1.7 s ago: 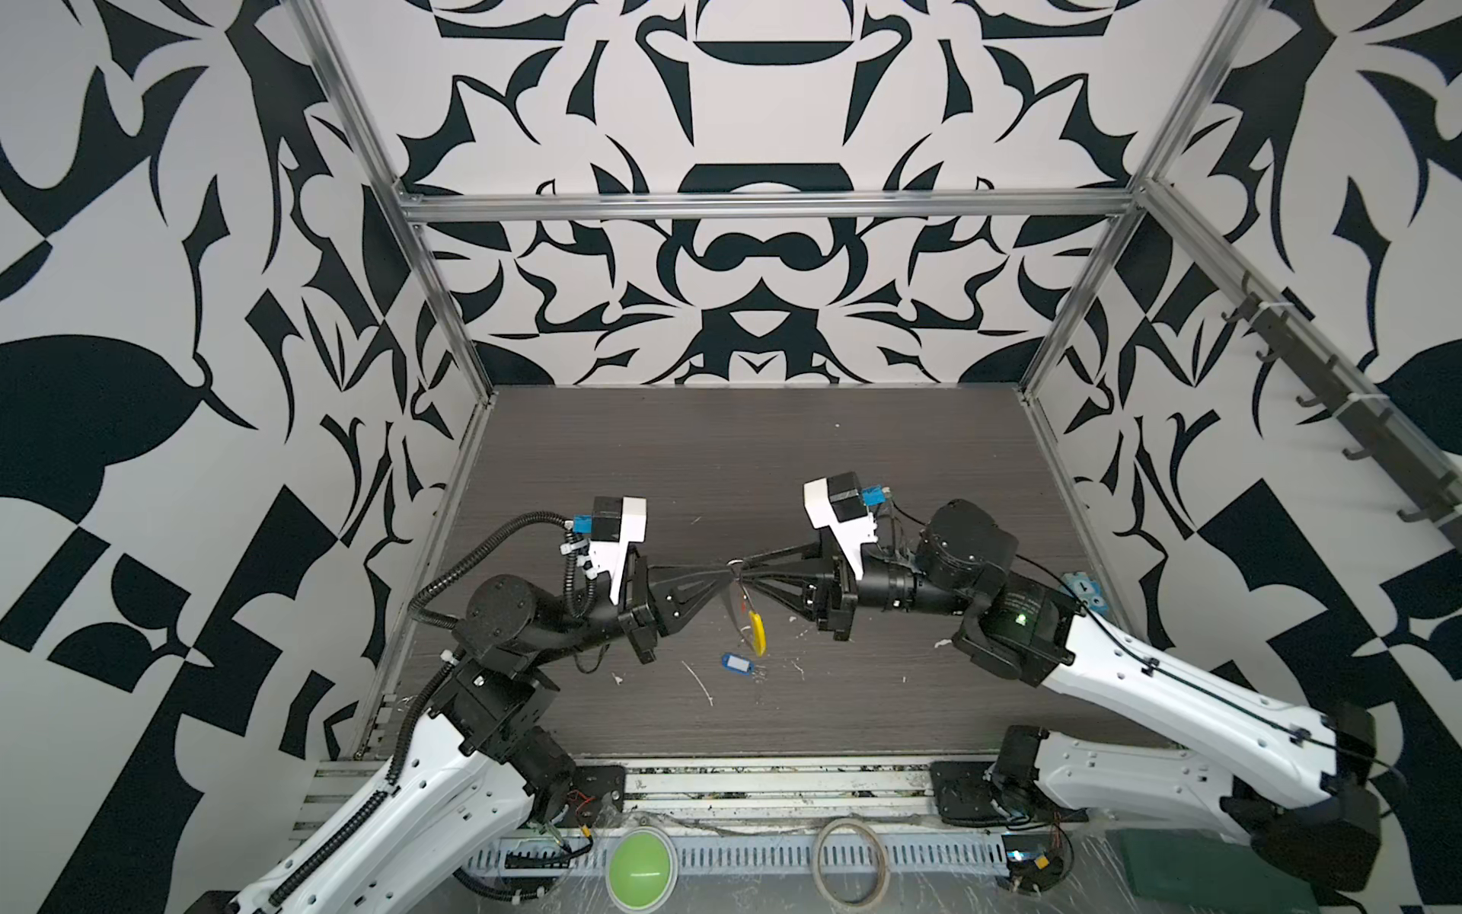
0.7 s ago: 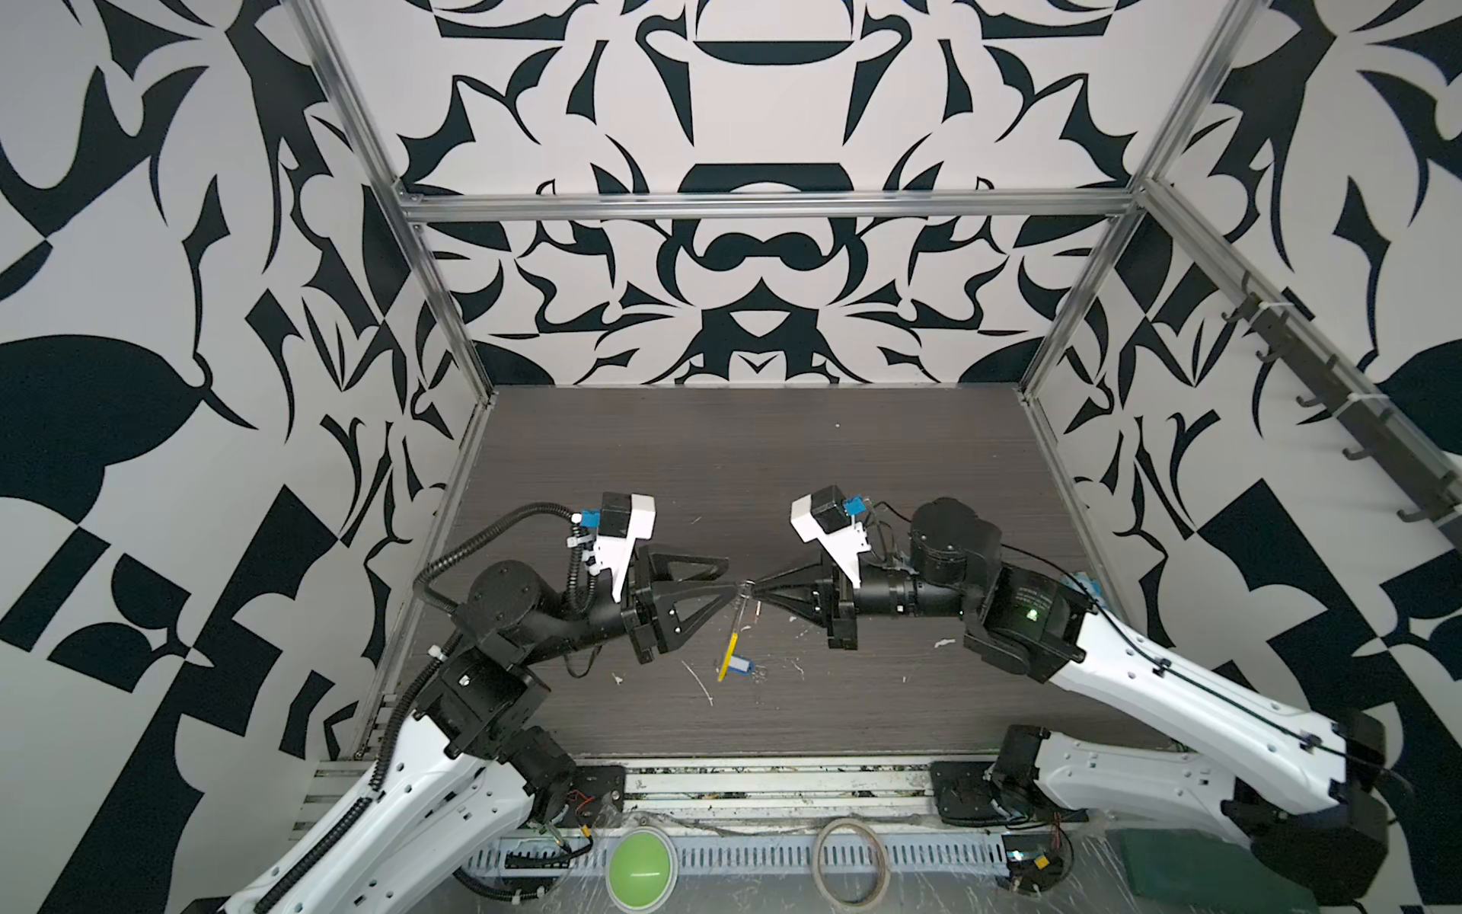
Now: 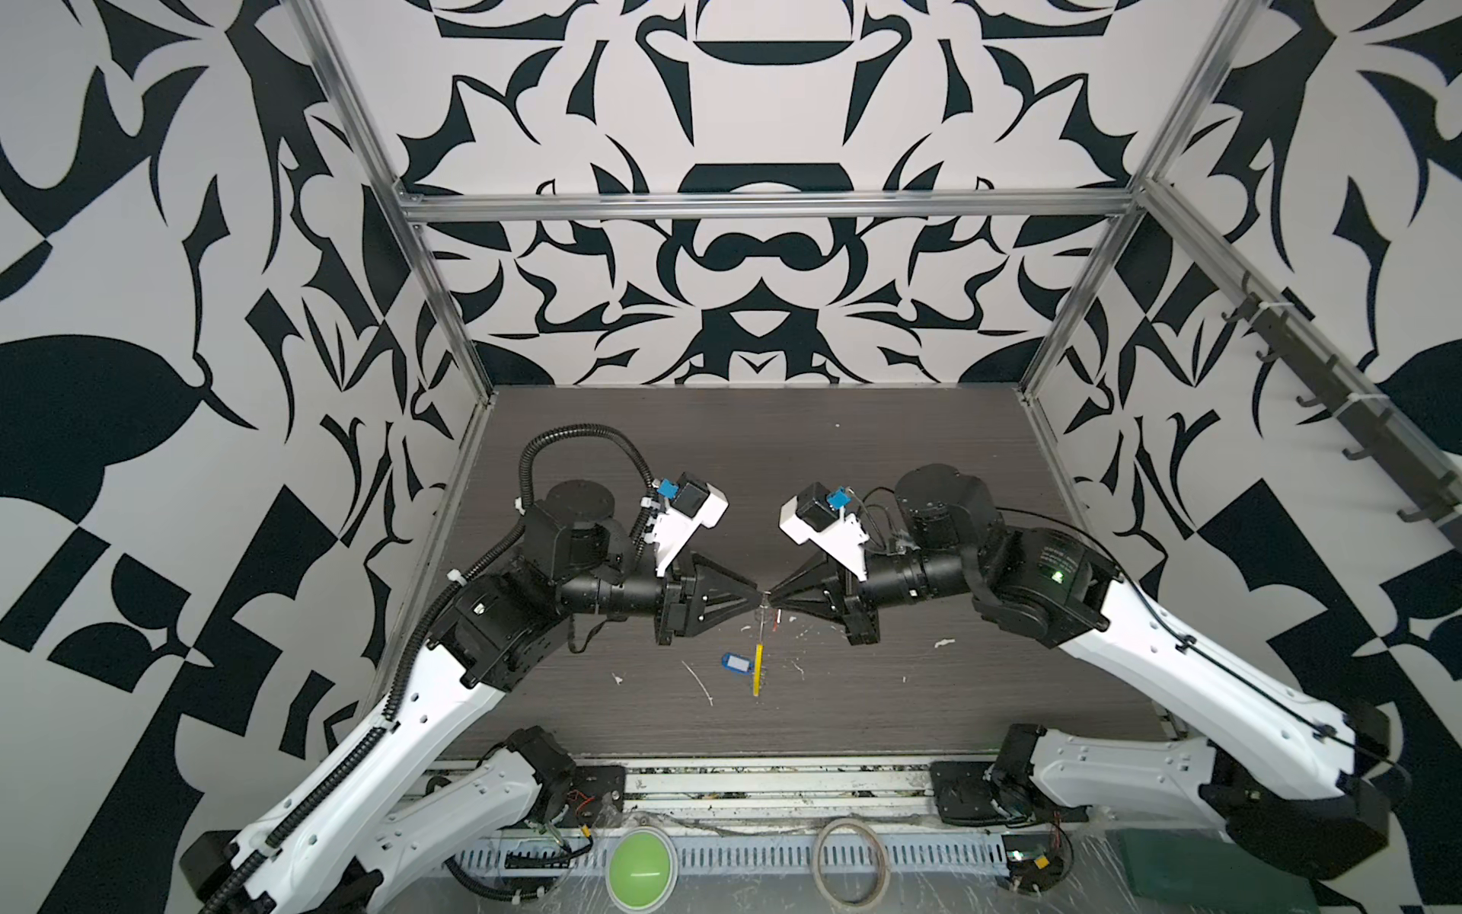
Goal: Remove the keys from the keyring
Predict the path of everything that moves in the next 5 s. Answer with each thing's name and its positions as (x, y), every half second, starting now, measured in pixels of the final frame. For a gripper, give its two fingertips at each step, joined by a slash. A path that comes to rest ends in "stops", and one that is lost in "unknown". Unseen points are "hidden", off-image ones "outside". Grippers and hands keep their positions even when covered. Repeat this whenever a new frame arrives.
large metal keyring with yellow sleeve: (758, 644) (758, 638) (759, 627) (757, 610) (741, 607) (736, 603) (741, 603) (729, 613) (728, 625) (733, 625) (738, 633)
key with red tag: (777, 619) (771, 614) (763, 604) (749, 585) (748, 577) (744, 575) (743, 578) (747, 588) (742, 600) (739, 602) (750, 616)
robot's left gripper: (755, 589)/(760, 601) (762, 599)/(762, 601) (753, 583)/(753, 583) (740, 561)/(740, 562) (739, 558)/(739, 559) (738, 556)/(738, 556) (738, 556)/(738, 556) (730, 569)/(731, 570) (735, 579)/(735, 579) stops
robot's right gripper: (771, 600)/(771, 600) (770, 597)/(770, 597) (769, 586)/(775, 560) (769, 578)/(776, 553) (750, 585)/(755, 558) (743, 583)/(746, 570) (735, 592)/(737, 582) (773, 595)/(779, 563) (746, 580)/(748, 557) (740, 583)/(741, 576) (746, 589)/(746, 588)

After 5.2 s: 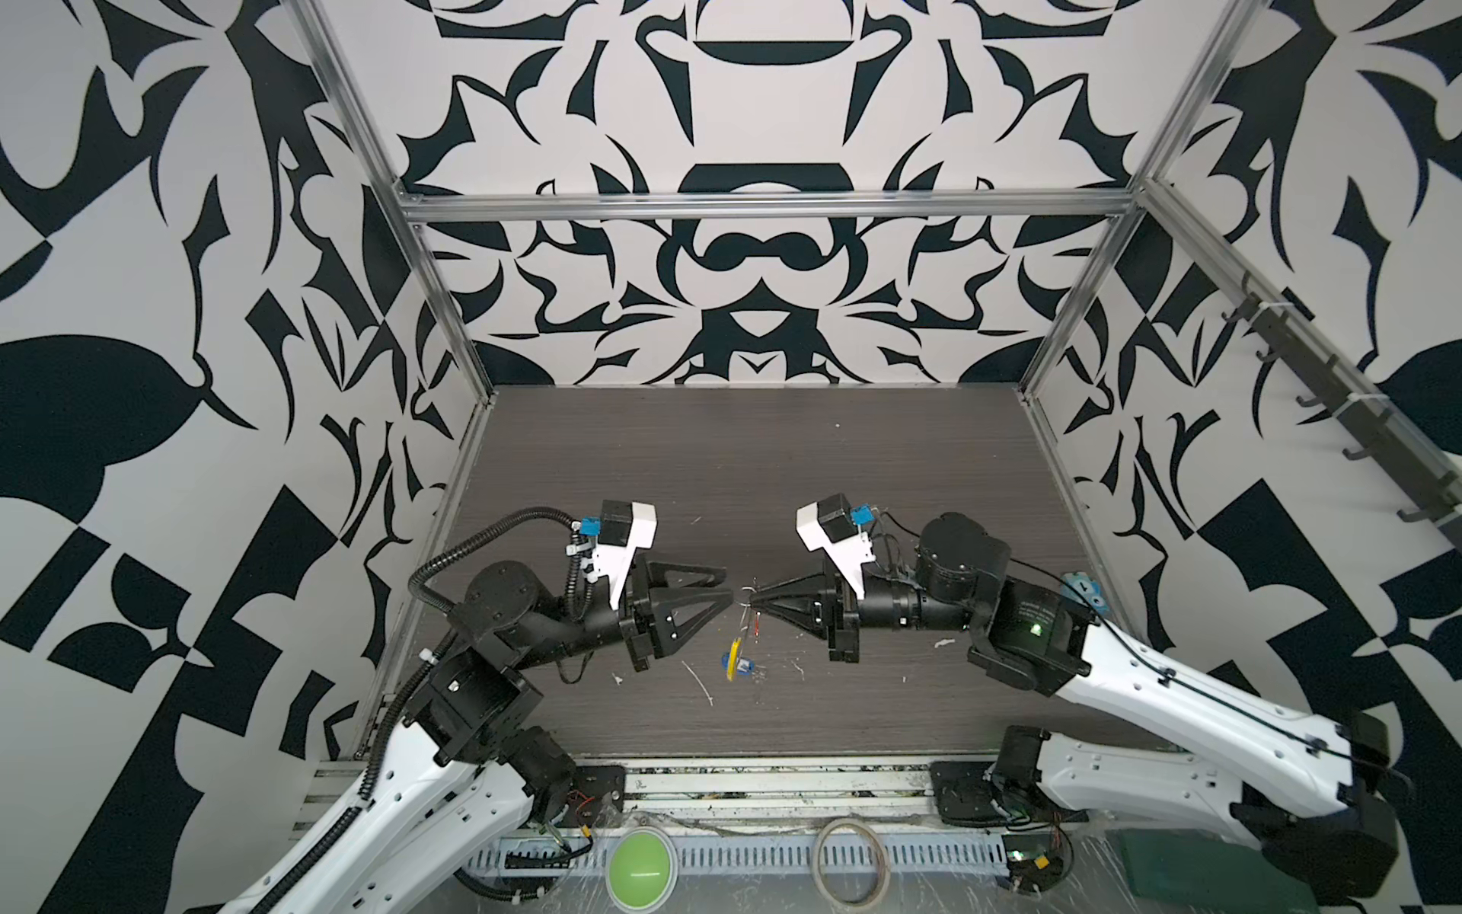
large metal keyring with yellow sleeve: (740, 638) (754, 651) (765, 656) (761, 651) (754, 640) (749, 633) stops
robot's left gripper: (727, 573)/(733, 596) (747, 584)/(752, 597) (753, 597)/(756, 608) (755, 598)/(757, 604) (752, 591)/(752, 592) (746, 579)/(747, 580) stops
robot's right gripper: (752, 600)/(752, 599) (762, 613)/(762, 612) (764, 614)/(764, 613) (761, 607)/(761, 607) (755, 597)/(756, 597) (760, 604)/(764, 581) (758, 597)/(761, 575) (755, 590)/(755, 589) (746, 587)/(746, 586) (746, 594)/(746, 591) (758, 590)/(760, 561)

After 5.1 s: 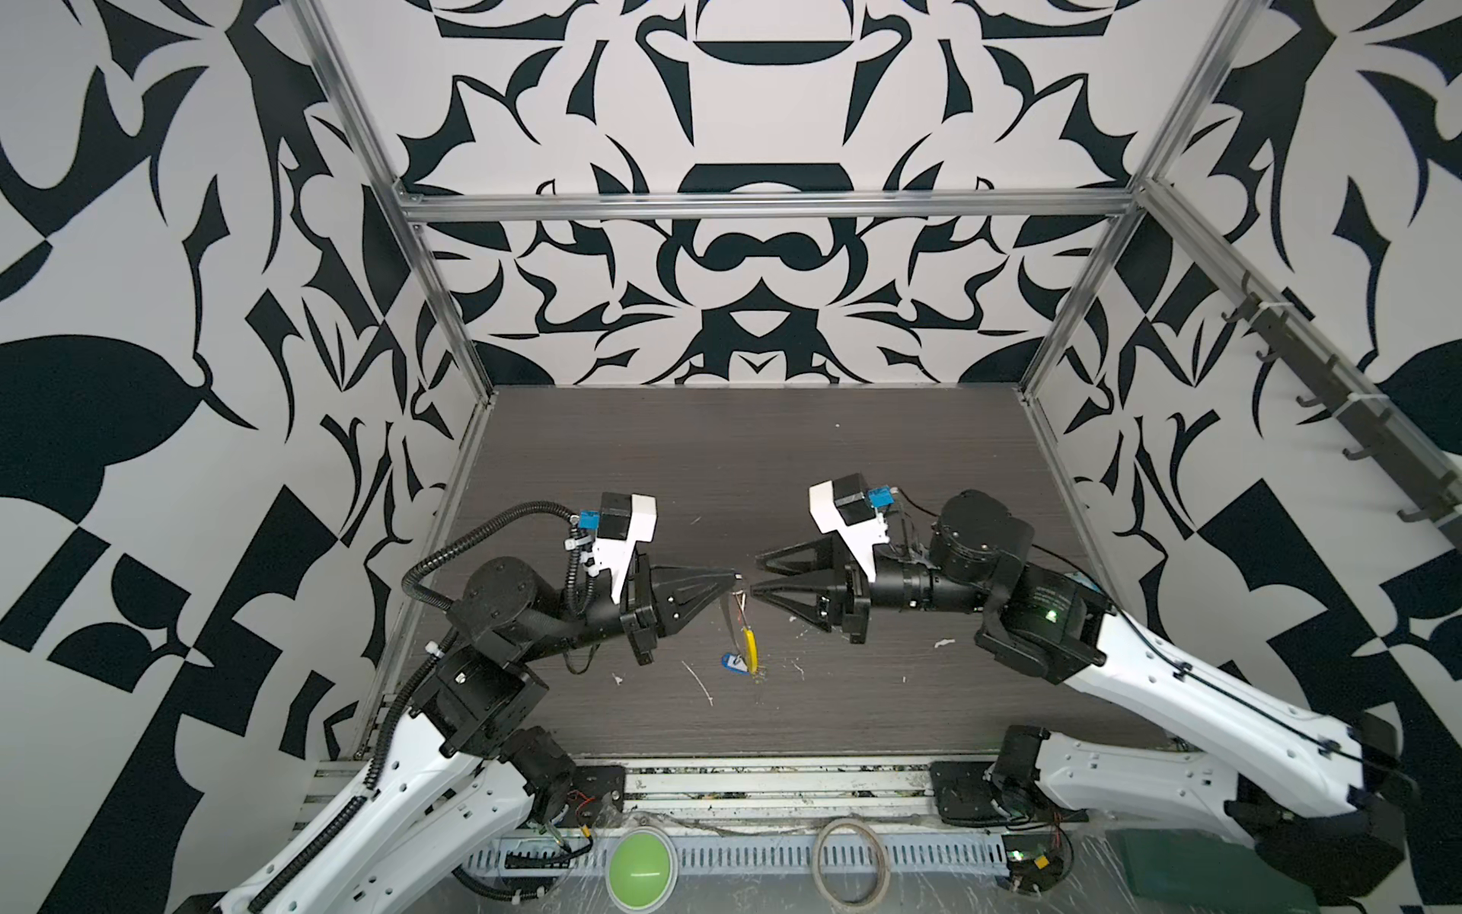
large metal keyring with yellow sleeve: (740, 628) (738, 629) (738, 634) (743, 643) (750, 650) (755, 653) (761, 651) (752, 631) stops
key with red tag: (742, 603) (739, 606) (745, 612) (757, 625) (761, 631) (765, 633) (763, 631) (756, 612) stops
robot's left gripper: (735, 576)/(735, 577) (734, 576)/(734, 576) (732, 573)/(732, 574) (720, 577)/(728, 602) (743, 596)/(749, 611) (751, 604)/(755, 614) (755, 606)/(755, 607) (739, 591)/(739, 591) stops
robot's right gripper: (752, 588)/(754, 561) (737, 590)/(737, 576) (734, 589)/(734, 588) (753, 610)/(753, 609) (756, 617)/(757, 617) (759, 619)/(759, 619) (758, 617)/(759, 608) (770, 607)/(775, 581) (759, 610)/(765, 576) (748, 613)/(750, 596) (749, 608)/(749, 606)

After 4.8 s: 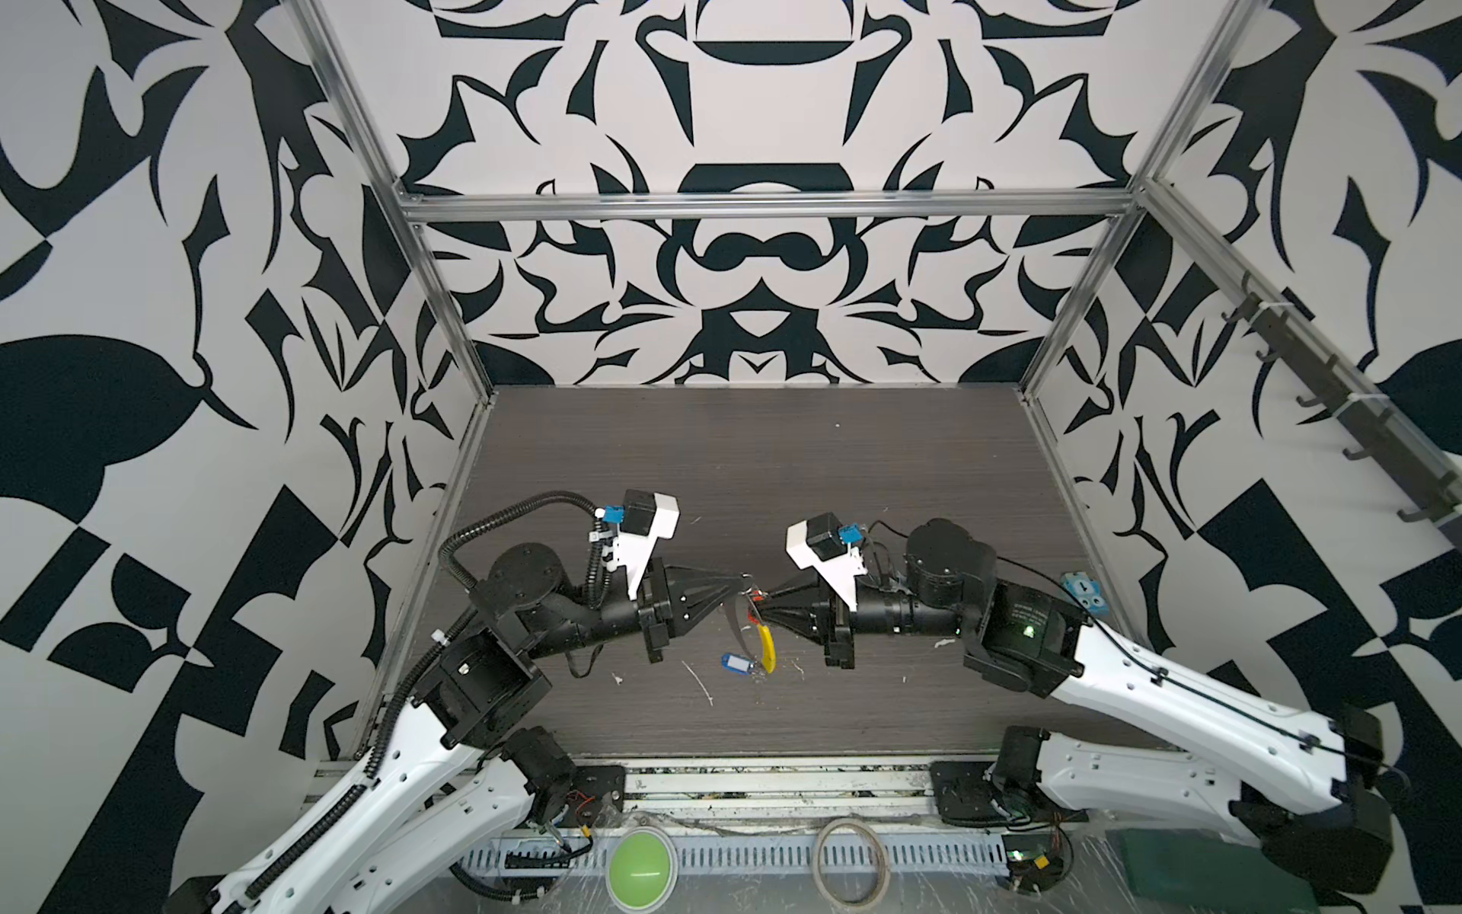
large metal keyring with yellow sleeve: (752, 631) (733, 633) (717, 649) (714, 628) (732, 629) (746, 639) (740, 642) (721, 641) (720, 648) (731, 654) (741, 654)
key with red tag: (756, 608) (740, 610) (731, 617) (739, 615) (748, 608) (746, 613) (741, 619) (738, 622) (739, 632) (746, 639) (754, 634)
robot's left gripper: (743, 580)/(743, 581) (743, 581)/(744, 581) (742, 584)/(742, 584) (741, 586)/(741, 586) (737, 591)/(737, 592) (731, 589)/(731, 590) (727, 584)/(727, 585) (725, 585)/(725, 585) (707, 575)/(716, 605) (718, 587)/(727, 610) (733, 593)/(740, 609)
robot's right gripper: (751, 608)/(751, 606) (736, 613)/(736, 610) (725, 621)/(725, 618) (736, 631)/(737, 609) (775, 612)/(779, 577) (740, 592)/(742, 570) (736, 597)/(735, 579) (729, 592)/(729, 591) (732, 602)/(732, 602) (746, 605)/(746, 604) (752, 607)/(752, 607)

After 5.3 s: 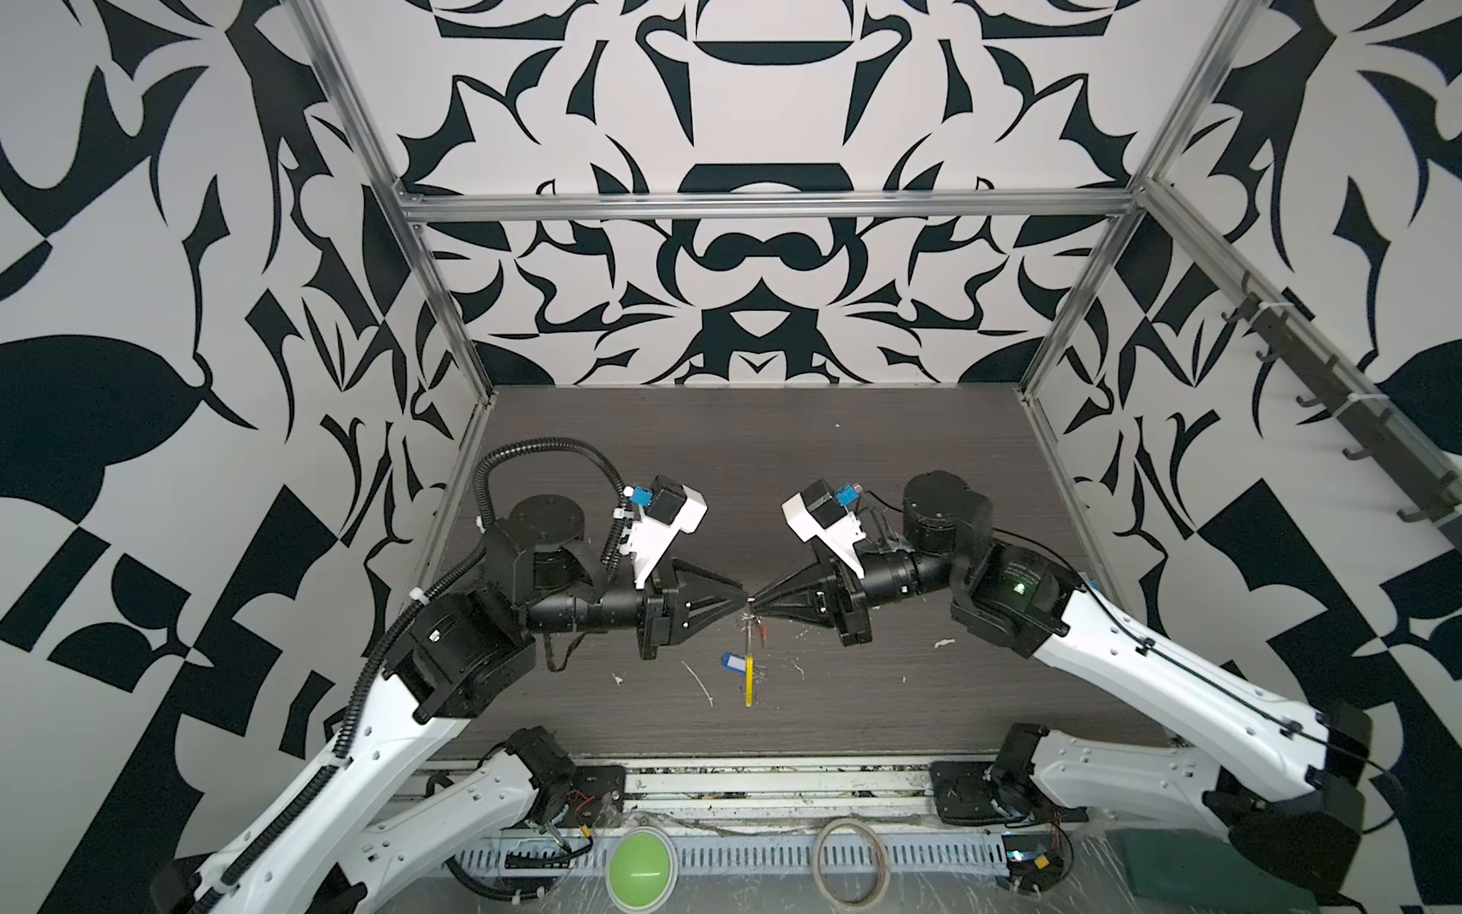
key with red tag: (758, 631) (758, 631) (759, 631) (760, 628) (754, 617) (747, 607) (743, 606) stops
robot's right gripper: (753, 607)/(753, 606) (753, 605)/(753, 604) (752, 603)/(752, 602) (751, 601)/(750, 585) (773, 599)/(774, 565) (749, 612)/(753, 579) (740, 609)/(744, 581) (735, 604)/(739, 582) (737, 601)/(739, 587) (739, 597)/(739, 595) (725, 605)/(726, 603)

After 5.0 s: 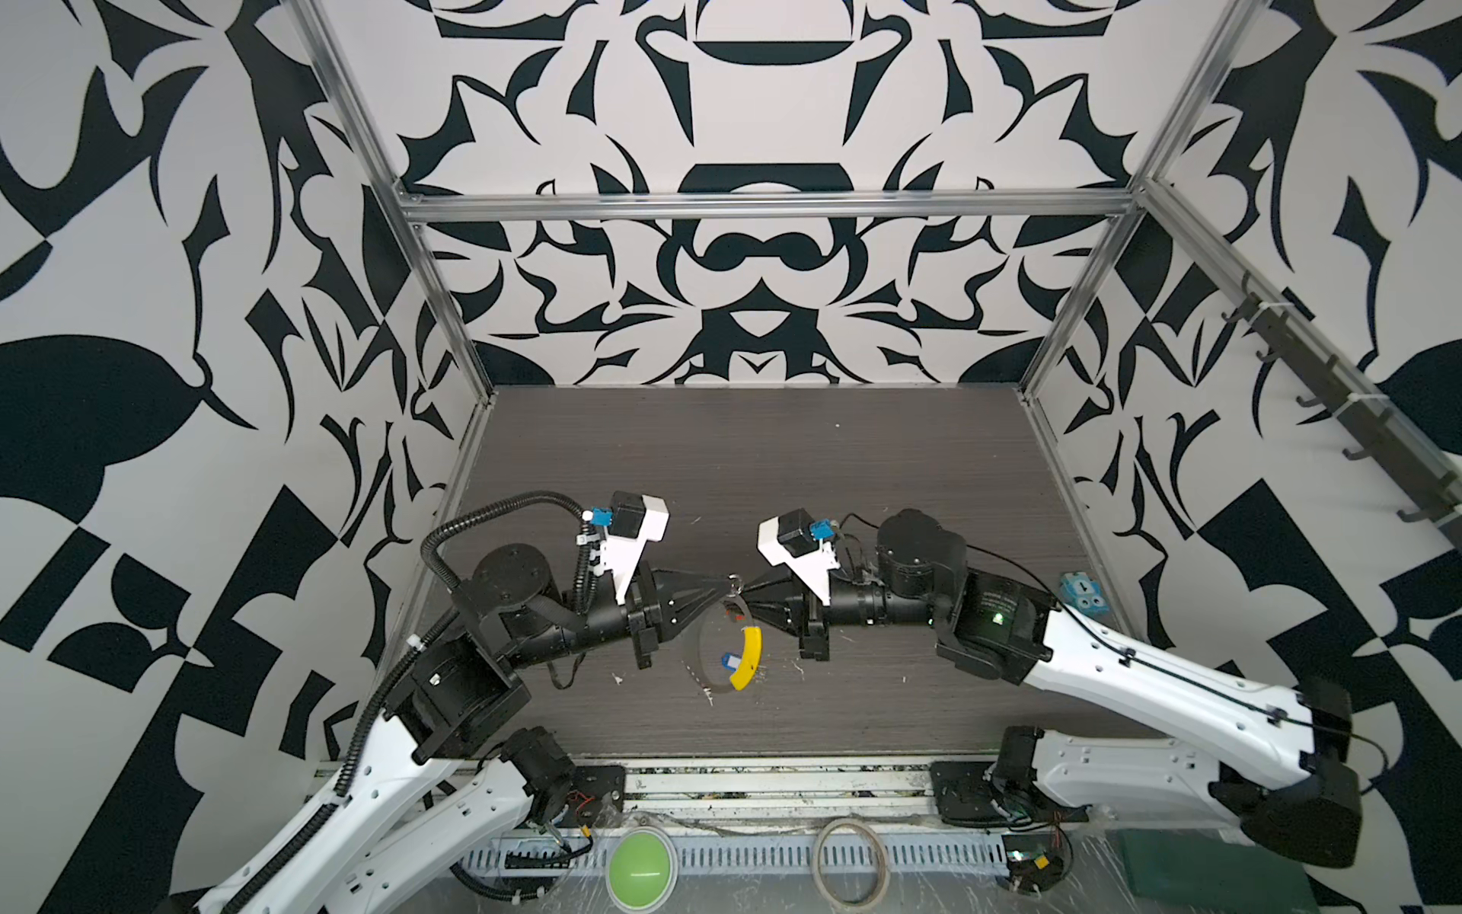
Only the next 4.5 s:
large metal keyring with yellow sleeve: (726, 640) (716, 636) (716, 620) (716, 611) (712, 608) (711, 606) (716, 602) (719, 597) (720, 574) (723, 576)
key with red tag: (736, 610) (727, 623) (741, 619) (775, 618) (798, 640) stops
robot's left gripper: (730, 580)/(730, 581) (736, 568)/(736, 568) (716, 566)/(717, 566) (696, 570)/(697, 570) (694, 569)/(694, 569) (694, 569)/(694, 569) (700, 565)/(700, 566) (704, 561)/(704, 562) (681, 541)/(721, 578) (662, 541)/(702, 580)
robot's right gripper: (725, 605)/(726, 603) (712, 622)/(712, 620) (729, 625)/(729, 623) (784, 578)/(785, 577) (794, 639)/(794, 639) (796, 618)/(830, 608) (760, 585)/(786, 545) (720, 595)/(724, 587) (724, 574)/(725, 571) (726, 570)/(728, 569)

